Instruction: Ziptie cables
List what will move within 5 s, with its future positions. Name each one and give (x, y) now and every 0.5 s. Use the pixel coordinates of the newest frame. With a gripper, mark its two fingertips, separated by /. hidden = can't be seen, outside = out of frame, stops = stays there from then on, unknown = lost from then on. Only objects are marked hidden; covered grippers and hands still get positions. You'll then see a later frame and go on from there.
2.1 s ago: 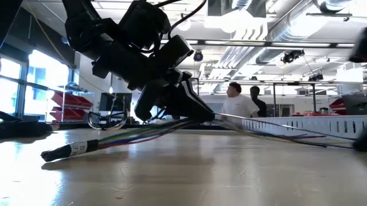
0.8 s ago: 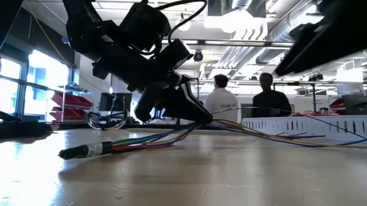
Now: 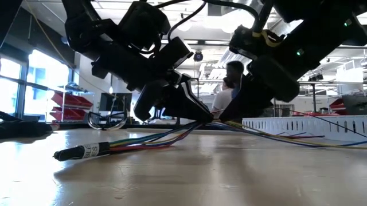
multicolored cable bundle: (202, 127) (201, 127) (201, 127) (201, 126) (201, 134) (204, 133) (204, 139) (201, 139) (191, 142) (180, 144) (178, 144)
black zip tie: (281, 112) (281, 109) (281, 107) (281, 105) (275, 128) (275, 119) (272, 125) (274, 126) (281, 130) (288, 134) (290, 134)
robot's left gripper: (211, 119)/(211, 119) (211, 118)/(211, 119) (211, 118)/(211, 118) (211, 119)/(211, 119) (203, 128)/(203, 128) (200, 111)/(200, 112) (175, 118)/(177, 116) (187, 143)/(195, 142) (207, 146)/(208, 146) (214, 137)/(216, 138) (217, 45)/(220, 39)
robot's right gripper: (220, 119)/(221, 118) (220, 116)/(220, 116) (218, 115)/(219, 114) (221, 114)/(221, 114) (292, 138)/(292, 138) (283, 108)/(281, 107) (274, 102)/(268, 96) (282, 97)/(275, 92) (297, 98)/(300, 95) (297, 123)/(301, 120) (302, 127)/(302, 127)

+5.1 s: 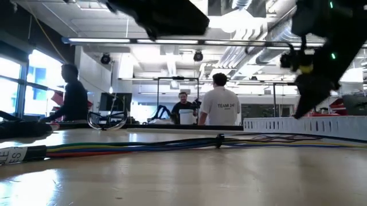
white slotted cable duct: (313, 128) (313, 128) (292, 114) (272, 101) (252, 87) (158, 107) (160, 126) (167, 126) stops
robot's left gripper: (207, 32)/(210, 26) (178, 21)/(181, 15) (172, 33)/(175, 27) (172, 33)/(175, 28) (175, 16)/(178, 10) outside outside outside outside (11, 132)/outside (19, 179)/(13, 186)
robot's right gripper: (297, 118)/(297, 118) (277, 89)/(278, 88) (285, 122)/(292, 120) (284, 126)/(284, 126) (230, 78)/(230, 78) (156, 110)/(156, 110) (166, 149)/(166, 149) (162, 130)/(162, 130) (216, 96)/(209, 100) (292, 57)/(277, 66) (341, 30)/(313, 45)

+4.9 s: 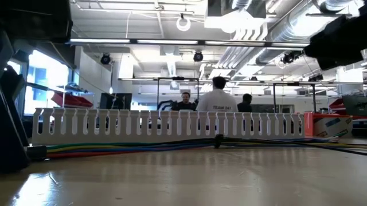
multicolored cable bundle: (178, 145) (181, 141) (217, 77) (235, 57) (224, 48) (191, 61) (188, 82) (184, 102) (181, 111) (178, 111) (178, 111)
black zip tie: (290, 141) (294, 134) (301, 104) (300, 67) (293, 53) (271, 57) (263, 91) (255, 124) (251, 139) stops
robot's left gripper: (29, 171)/(24, 179) (6, 123)/(5, 123) outside outside outside (57, 31)/(57, 31) (48, 105)/(48, 105) (42, 119)/(26, 130) (63, 68)/(48, 80) (163, 44)/(163, 46) (181, 83)/(181, 84)
robot's right gripper: (332, 40)/(308, 52) outside (286, 104)/(255, 96) (279, 141)/(248, 126) (264, 134)/(263, 133) (247, 57)/(247, 57) (238, 72)/(238, 72) (238, 78)/(238, 78) (237, 88)/(237, 88) (233, 86)/(233, 86) (232, 86)/(232, 86)

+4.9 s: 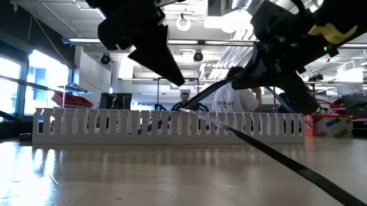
multicolored cable bundle: (178, 111) (177, 111) (177, 111) (179, 111) (181, 112) (179, 111) (180, 111) (179, 114) (174, 118) (171, 121) (168, 120)
black zip tie: (249, 140) (249, 139) (239, 144) (237, 145) (244, 142) (221, 157) (224, 154) (261, 140) (244, 116) (177, 64) (191, 97)
white slotted cable duct: (168, 126) (168, 126) (169, 127) (170, 127) (170, 127) (170, 127) (167, 126) (166, 126) (164, 126) (161, 126) (157, 126)
robot's left gripper: (182, 80)/(182, 80) (184, 100)/(184, 100) (186, 109)/(186, 109) (180, 95)/(180, 95) (176, 109)/(176, 109) (183, 110)/(183, 110) (182, 114)/(182, 114) (179, 114)/(179, 114) (180, 101)/(180, 101) (171, 120)/(171, 120) (171, 105)/(171, 105)
robot's right gripper: (233, 86)/(233, 86) (232, 88)/(232, 88) (232, 89)/(232, 89) (234, 90)/(234, 90) (236, 90)/(236, 90) (236, 91)/(236, 91) (236, 93)/(236, 93) (233, 97)/(233, 97) (230, 108)/(230, 108) stops

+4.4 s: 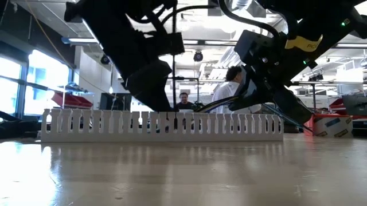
multicolored cable bundle: (172, 121) (169, 120) (165, 119) (162, 118) (163, 122) (164, 125) (166, 124) (164, 119) (167, 123) (169, 131) (169, 131)
black zip tie: (174, 57) (188, 90) (201, 124) (215, 157) (202, 98) (196, 60) (211, 93) (196, 77) (193, 54) stops
white slotted cable duct: (162, 126) (158, 126) (154, 126) (150, 126) (150, 126) (149, 125) (148, 120) (149, 114) (150, 120) (156, 128) (156, 128)
robot's left gripper: (170, 118)/(170, 118) (170, 112)/(170, 112) (182, 106)/(182, 106) (178, 118)/(178, 118) (186, 88)/(186, 88) (174, 105)/(174, 105) (173, 107)/(173, 107) (173, 108)/(173, 108) (174, 108)/(174, 108) (174, 108)/(174, 108) (180, 95)/(180, 95)
robot's right gripper: (230, 108)/(230, 108) (230, 108)/(230, 108) (229, 108)/(229, 108) (229, 108)/(229, 108) (229, 109)/(229, 109) (228, 121)/(228, 121) (234, 126)/(225, 113) (235, 107)/(222, 93) (240, 110)/(224, 101) (229, 100)/(228, 100) (243, 92)/(230, 94)

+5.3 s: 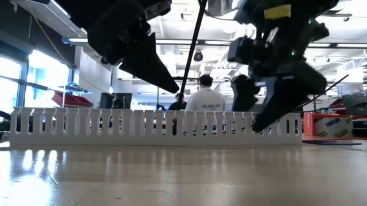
multicolored cable bundle: (169, 132) (168, 133) (167, 134) (167, 134) (173, 134) (179, 134) (183, 134) stops
white slotted cable duct: (156, 128) (152, 128) (149, 128) (148, 128) (158, 128) (167, 128) (172, 127) stops
robot's left gripper: (177, 89)/(177, 89) (175, 89)/(175, 89) (175, 91)/(175, 91) (170, 93)/(170, 93) (112, 66)/(112, 66) (114, 127)/(114, 127) (152, 83)/(152, 83) (123, 64)/(123, 64) (133, 54)/(133, 54) (139, 59)/(139, 59) (140, 42)/(140, 42)
robot's right gripper: (254, 128)/(232, 122) (239, 131)/(227, 126) (238, 128)/(227, 125) (244, 92)/(224, 92) (263, 98)/(242, 98) (297, 131)/(275, 128) (266, 72)/(256, 75) (205, 90)/(206, 93) (202, 127)/(204, 125) (214, 139)/(217, 137) (226, 148)/(227, 146)

